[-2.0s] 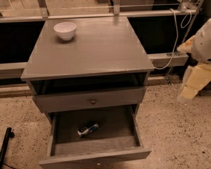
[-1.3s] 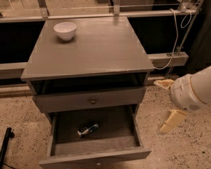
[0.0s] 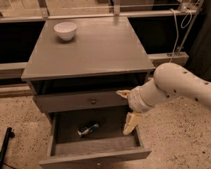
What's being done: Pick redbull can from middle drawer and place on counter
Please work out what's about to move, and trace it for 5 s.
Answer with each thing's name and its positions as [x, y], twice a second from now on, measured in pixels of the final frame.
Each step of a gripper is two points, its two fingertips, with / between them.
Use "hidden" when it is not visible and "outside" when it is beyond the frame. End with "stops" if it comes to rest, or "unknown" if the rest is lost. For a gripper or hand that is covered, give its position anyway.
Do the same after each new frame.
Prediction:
robot gripper: [117, 92]/[126, 133] [115, 94]/[123, 135] [115, 105]/[119, 143] [116, 114]/[117, 148] [116, 112]/[118, 146] [101, 111]/[104, 143] [96, 113]/[99, 143] [94, 115]/[95, 145] [93, 119]/[93, 141] [92, 123]/[91, 135] [92, 122]/[92, 133]

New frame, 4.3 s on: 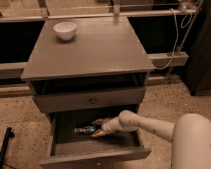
blue and silver Red Bull can: [85, 130] [84, 129] [85, 127] [87, 127] [92, 123] [98, 113] [107, 96] [110, 75] [107, 64] [102, 59] [97, 54]
robot gripper: [92, 123]/[92, 136] [92, 123]/[91, 134] [93, 121]/[92, 133] [96, 121]/[96, 133] [101, 116]/[102, 129] [107, 106]/[110, 120] [116, 87]/[120, 102] [119, 66]/[122, 81] [116, 56]/[119, 70] [111, 51]/[114, 65] [106, 47]/[108, 60]

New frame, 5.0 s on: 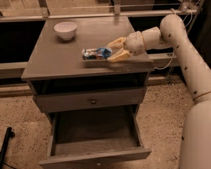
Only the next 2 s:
robot gripper: [106, 47]/[108, 60] [104, 49]/[104, 59] [104, 50]/[103, 59] [105, 49]/[104, 61] [106, 46]/[105, 65]

